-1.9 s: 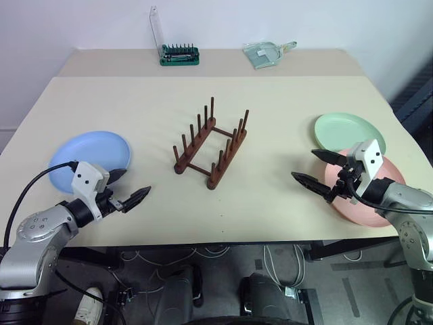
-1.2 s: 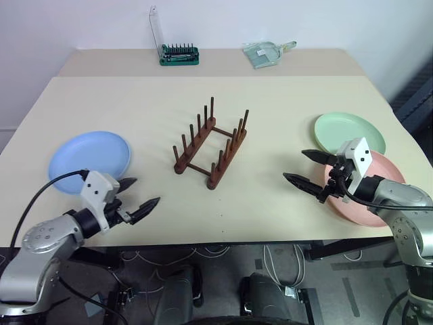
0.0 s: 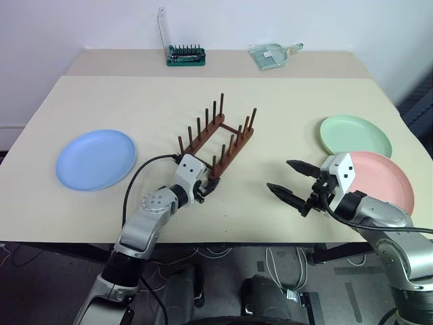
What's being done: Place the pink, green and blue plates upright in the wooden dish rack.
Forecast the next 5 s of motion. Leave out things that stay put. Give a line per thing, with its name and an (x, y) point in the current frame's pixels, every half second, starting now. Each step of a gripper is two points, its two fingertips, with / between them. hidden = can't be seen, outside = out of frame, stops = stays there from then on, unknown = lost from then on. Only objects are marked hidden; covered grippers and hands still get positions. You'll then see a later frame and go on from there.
wooden dish rack: (218, 143) (218, 139) (248, 153) (258, 158) (257, 157) (256, 157) (254, 146) (254, 141) stops
left gripper: (205, 171)/(220, 178) (205, 172)/(211, 176) (219, 175)/(222, 185) (221, 170)/(224, 189) (222, 185)/(224, 194) (224, 186)/(225, 189) (219, 170)/(221, 172) (218, 167)/(219, 169) (220, 178)/(222, 182) (224, 185)/(225, 188) (227, 184)/(228, 188)
right gripper: (286, 161)/(267, 183) (282, 164)/(264, 187) (290, 174)/(269, 197) (294, 178)/(272, 200) (288, 184)/(280, 193) (282, 185)/(281, 188) (280, 170)/(278, 173) (295, 170)/(288, 175) (335, 183)/(313, 196) (357, 195)/(331, 211) (346, 197)/(337, 204)

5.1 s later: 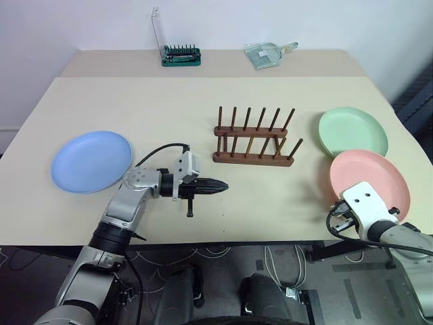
pink plate: (370, 188) (338, 134) (298, 67) (296, 82) (296, 95) (296, 118) stops
green plate: (353, 135) (353, 137) (352, 138) (352, 138) (352, 138) (352, 138) (352, 138) (349, 138) (356, 137) (365, 124) (319, 82)
left gripper: (227, 184)/(229, 188) (224, 180)/(225, 182) (219, 174)/(221, 177) (216, 172)/(217, 174) (215, 169)/(216, 172) (218, 165)/(219, 168) (210, 172)/(211, 175) (209, 176)/(210, 179) (216, 174)/(218, 177) (218, 170)/(219, 173) (216, 167)/(217, 170)
right gripper: (344, 198)/(338, 203) (323, 148)/(318, 152) (298, 84)/(292, 87) (300, 91)/(294, 94) (304, 100)/(298, 102) (313, 105)/(295, 106) (373, 77)/(346, 83) (364, 137)/(337, 150) (346, 148)/(337, 155) (347, 139)/(343, 143) (314, 90)/(309, 93)

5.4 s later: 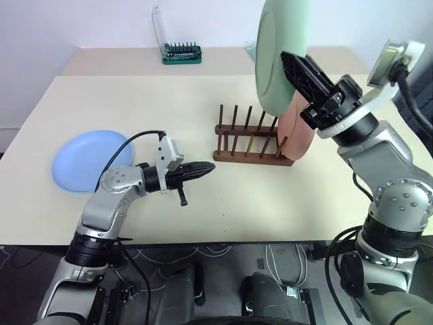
green plate: (282, 49) (267, 81) (266, 94) (263, 111) (262, 115) stops
blue plate: (91, 162) (91, 162) (91, 162) (91, 162) (91, 162) (91, 162) (89, 161) (97, 158) (132, 85) (168, 66) (188, 71)
left gripper: (214, 165)/(216, 167) (208, 168)/(209, 171) (205, 170)/(207, 173) (205, 170)/(206, 173) (166, 143)/(181, 150) (118, 108)/(149, 121) (57, 146)/(87, 153) (58, 161)/(67, 165) (88, 81)/(91, 84) (121, 55)/(125, 57) (140, 55)/(145, 56)
right gripper: (288, 51)/(281, 53) (271, 80)/(265, 81) (269, 89)/(264, 90) (270, 93)/(259, 92) (253, 89)/(236, 105) (230, 83)/(208, 121) (216, 92)/(197, 129) (213, 96)/(195, 132) (212, 98)/(197, 135) (200, 97)/(193, 136) (195, 108)/(196, 127)

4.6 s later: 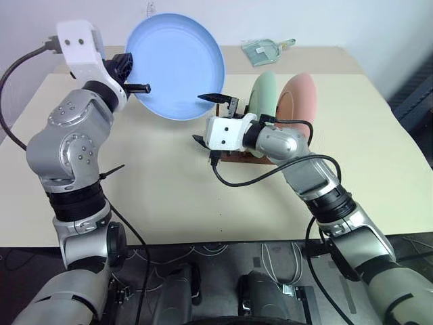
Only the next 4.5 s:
blue plate: (175, 66) (191, 72) (189, 81) (188, 37) (212, 54) (227, 78) (228, 93) (227, 112) stops
left gripper: (128, 53)/(132, 55) (143, 56)/(148, 57) (108, 42)/(146, 23) (47, 55)/(86, 44) (134, 116)/(161, 128) (157, 130)/(180, 147) (162, 131)/(185, 149) (163, 131)/(185, 149) (167, 131)/(189, 149) (170, 132)/(192, 150)
right gripper: (198, 96)/(192, 135) (194, 111)/(197, 125) (193, 116)/(195, 122) (193, 79)/(185, 85) (210, 74)/(203, 76) (222, 85)/(216, 86) (227, 93)/(216, 93) (241, 94)/(212, 98) (271, 77)/(238, 102) (309, 81)/(275, 110)

